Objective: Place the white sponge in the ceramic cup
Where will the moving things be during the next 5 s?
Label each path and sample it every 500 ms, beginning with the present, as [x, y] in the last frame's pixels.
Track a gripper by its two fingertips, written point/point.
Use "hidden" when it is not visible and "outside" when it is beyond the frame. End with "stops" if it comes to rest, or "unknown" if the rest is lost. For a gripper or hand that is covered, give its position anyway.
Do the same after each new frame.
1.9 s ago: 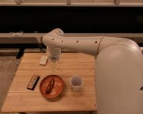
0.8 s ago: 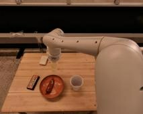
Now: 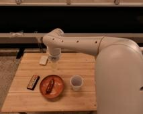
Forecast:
robot's right gripper: [54, 73]/[55, 59] [54, 73]/[55, 59] [54, 73]/[55, 59] [53, 72]/[54, 59] [45, 69]/[47, 57] [43, 69]/[46, 58] [41, 69]/[46, 59] [40, 69]/[45, 59] [38, 69]/[44, 59] [38, 69]/[45, 59] [40, 68]/[46, 59]

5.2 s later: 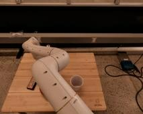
white sponge: hidden hidden hidden hidden [38, 63] [41, 63] [48, 63] [53, 64] [56, 66] [58, 67] [60, 67]
robot's right gripper: [41, 67]/[45, 60] [43, 65]/[44, 63] [42, 65]/[43, 64] [37, 66]/[38, 65] [35, 66]/[35, 65] [40, 67]/[40, 66] [48, 67]/[48, 65] [56, 68]/[56, 67] [60, 71]/[60, 69] stops

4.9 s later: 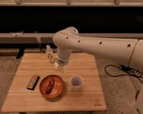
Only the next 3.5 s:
white sponge: [58, 67] [65, 70] [70, 77] [73, 81] [76, 83] [77, 81] stops
robot's right gripper: [60, 71]/[60, 70] [66, 75]/[67, 73] [72, 82]/[72, 80] [75, 86]/[75, 85] [77, 90]/[79, 84] [78, 92]/[82, 78] [77, 91]/[81, 76] [76, 89]/[80, 74]

